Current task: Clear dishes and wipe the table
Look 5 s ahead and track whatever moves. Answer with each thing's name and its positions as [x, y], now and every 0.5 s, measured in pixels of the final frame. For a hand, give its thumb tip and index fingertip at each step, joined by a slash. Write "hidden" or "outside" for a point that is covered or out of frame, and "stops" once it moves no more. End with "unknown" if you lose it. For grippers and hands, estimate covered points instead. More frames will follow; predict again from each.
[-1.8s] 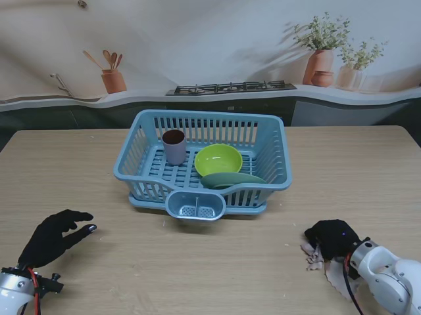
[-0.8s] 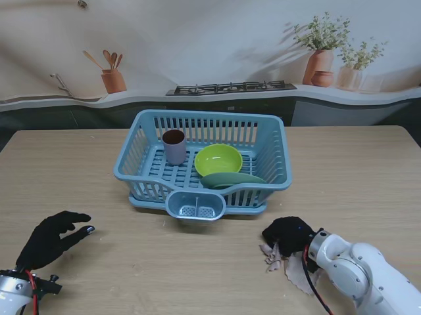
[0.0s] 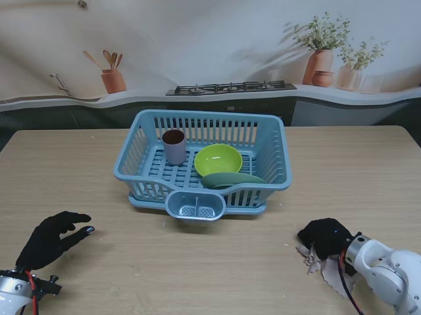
pale pink cloth: [326, 264] [283, 264] [302, 264] [298, 263] [276, 261] [292, 265] [296, 266] [279, 267] [271, 266] [271, 265] [267, 265]
right black-gloved robot hand: [309, 248]/[301, 239] [264, 253]/[256, 244] [284, 249]/[276, 241] [279, 248]/[271, 240] [257, 249]/[248, 241] [275, 251]/[267, 242] [277, 252]/[270, 243] [260, 253]/[252, 245] [253, 253]/[244, 245] [253, 252]/[244, 243] [247, 252]/[238, 244]

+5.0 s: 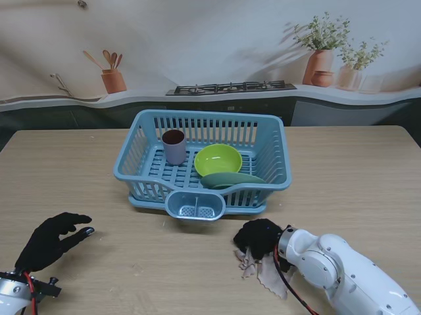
pale pink cloth: [265, 265] [280, 265] [302, 264] [271, 264] [272, 264] [300, 264] [269, 264] [266, 266] [266, 268] [266, 269] [250, 269]
right black-gloved robot hand: [245, 252]/[237, 244] [261, 251]/[253, 242] [284, 249]/[276, 240] [251, 251]/[242, 243] [255, 251]/[246, 242] [283, 248]/[275, 240] [250, 251]/[241, 243] [246, 253]/[237, 245] [246, 255]/[237, 246] [246, 256]/[237, 248] [236, 267]/[221, 251]

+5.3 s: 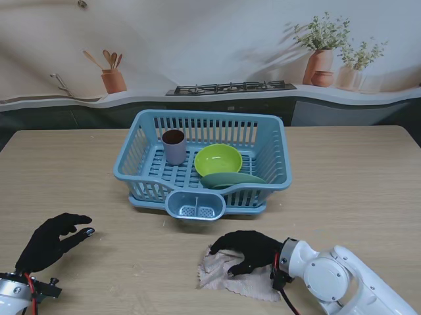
left black-gloved robot hand: [93, 230]/[91, 220] [93, 230]/[91, 220] [93, 230]/[91, 219] [94, 231]/[92, 220] [95, 231]/[93, 221] [99, 233]/[97, 222] [109, 237]/[108, 228] [121, 242]/[120, 234] [143, 247]/[141, 240] [169, 256]/[169, 246] [191, 263]/[194, 250]
right black-gloved robot hand: [230, 274]/[211, 253] [234, 276]/[214, 255] [241, 275]/[224, 252] [256, 267]/[246, 244] [273, 258]/[266, 234] [287, 244]/[283, 220] [294, 233]/[291, 209] [299, 224]/[297, 199] stops

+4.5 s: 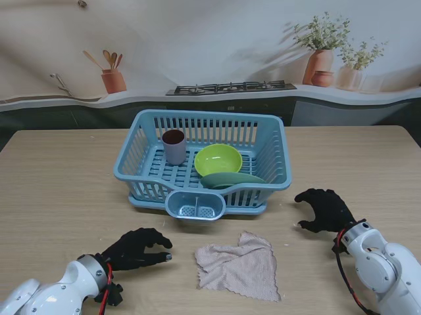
pale pink cloth: [239, 267] [239, 267] [239, 267] [230, 267] [226, 267] [222, 268] [199, 265] [192, 264] [188, 262] [168, 257] [179, 260]
left black-gloved robot hand: [170, 257]/[171, 247] [192, 263]/[196, 250] [211, 273]/[215, 258] [198, 274]/[200, 260] [202, 276]/[208, 261] [206, 277]/[216, 264] [179, 269]/[192, 255] [172, 269]/[181, 259] [169, 266]/[175, 257] [147, 266]/[154, 255] [162, 270]/[168, 260]

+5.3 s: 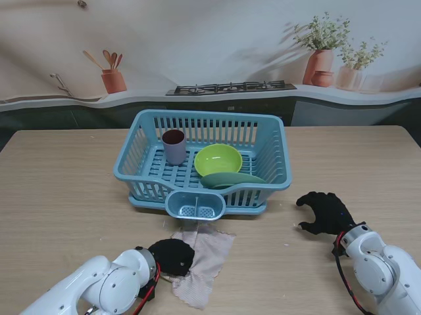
pale pink cloth: [197, 264] [183, 258] [153, 249] [181, 255] [174, 253] [143, 242] [160, 248] [164, 249] [146, 243] [130, 238] [148, 241]
left black-gloved robot hand: [184, 272]/[189, 264] [162, 265]/[168, 255] [129, 261]/[135, 250] [166, 264]/[172, 254] [156, 261]/[162, 251] [116, 259]/[122, 247] [151, 263]/[157, 253] [156, 261]/[162, 250] [127, 257]/[133, 246] [99, 257]/[105, 245] [142, 259]/[148, 249]

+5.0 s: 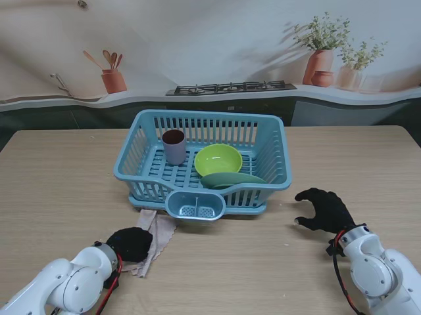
pale pink cloth: [148, 241] [151, 243] [128, 241] [109, 239] [119, 240] [133, 241] [118, 238] [102, 236] [98, 233] [97, 230] [97, 228]
left black-gloved robot hand: [142, 259]/[148, 249] [142, 255]/[149, 243] [105, 254]/[111, 241] [82, 257]/[88, 244] [105, 256]/[111, 243] [135, 252]/[141, 240] [111, 252]/[116, 239] [87, 251]/[91, 238] [80, 252]/[84, 238] [77, 253]/[81, 239] [75, 253]/[79, 239]

